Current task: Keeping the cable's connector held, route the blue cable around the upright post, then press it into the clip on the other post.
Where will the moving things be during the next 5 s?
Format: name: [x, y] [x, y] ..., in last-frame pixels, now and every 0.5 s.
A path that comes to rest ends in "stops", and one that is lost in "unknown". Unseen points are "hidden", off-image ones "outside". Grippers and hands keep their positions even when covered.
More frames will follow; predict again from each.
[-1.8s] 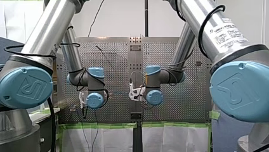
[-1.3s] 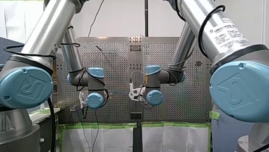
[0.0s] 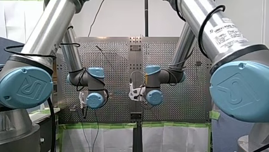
blue cable: [96, 116] [96, 116] [96, 116] [96, 116] [96, 117] [95, 118] [95, 119] [96, 119] [98, 113] [99, 106] [99, 97]
robot's left gripper: [106, 93] [106, 93] [106, 93] [106, 93] [104, 98] [104, 98] [104, 98] [105, 97] [104, 91] [103, 77] [102, 59]
robot's right gripper: [144, 90] [144, 90] [144, 90] [144, 90] [144, 89] [144, 89] [147, 96] [151, 99] [147, 83] [142, 63] [140, 52]

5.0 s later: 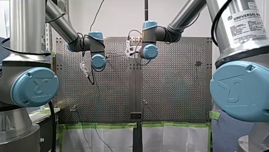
blue cable: [99, 97] [92, 92] [88, 89] [83, 87] [78, 86] [75, 88] [76, 91] [80, 95] [88, 100] [95, 104] [102, 106]
robot's left gripper: [102, 59] [98, 42] [94, 37] [88, 33] [85, 35] [88, 41] [90, 51] [92, 54] [92, 56] [93, 57] [95, 61]
robot's right gripper: [140, 52] [134, 48] [132, 37] [128, 32] [127, 38] [127, 45] [128, 50] [129, 60] [129, 65] [129, 77] [128, 88]

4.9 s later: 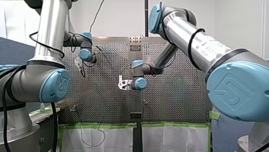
blue cable: [101, 106] [104, 107] [105, 105] [105, 104] [104, 102] [104, 101] [105, 100] [106, 100] [106, 99] [106, 97] [106, 95]
robot's left gripper: [95, 59] [96, 64] stops
robot's right gripper: [128, 85] [129, 95] [131, 106] [134, 112] [136, 121] [142, 126] [147, 130] [151, 132] [154, 123] [154, 112] [156, 105]

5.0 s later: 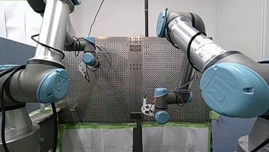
blue cable: [106, 95] [106, 94] [106, 94] [106, 94] [105, 94] [104, 93] [103, 93] stops
robot's left gripper: [98, 64] [98, 65] [97, 66] [98, 67] [96, 69] [91, 68] [89, 64] [90, 65] [90, 60] [87, 52] [89, 38]
robot's right gripper: [156, 105] [161, 117] [163, 120] [162, 119] stops

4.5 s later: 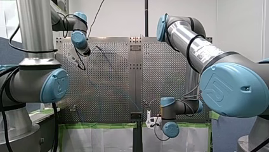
robot's left gripper: [87, 52] [89, 38] [92, 34] [95, 33] [96, 38] [93, 38] [93, 39] [94, 39] [99, 41] [110, 45] [112, 48]

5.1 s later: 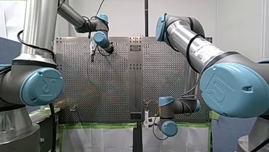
robot's left gripper: [113, 49] [114, 50] [115, 59] [115, 62] [115, 65] [111, 64] [110, 67] [109, 71] [109, 75] [109, 79] [112, 87]

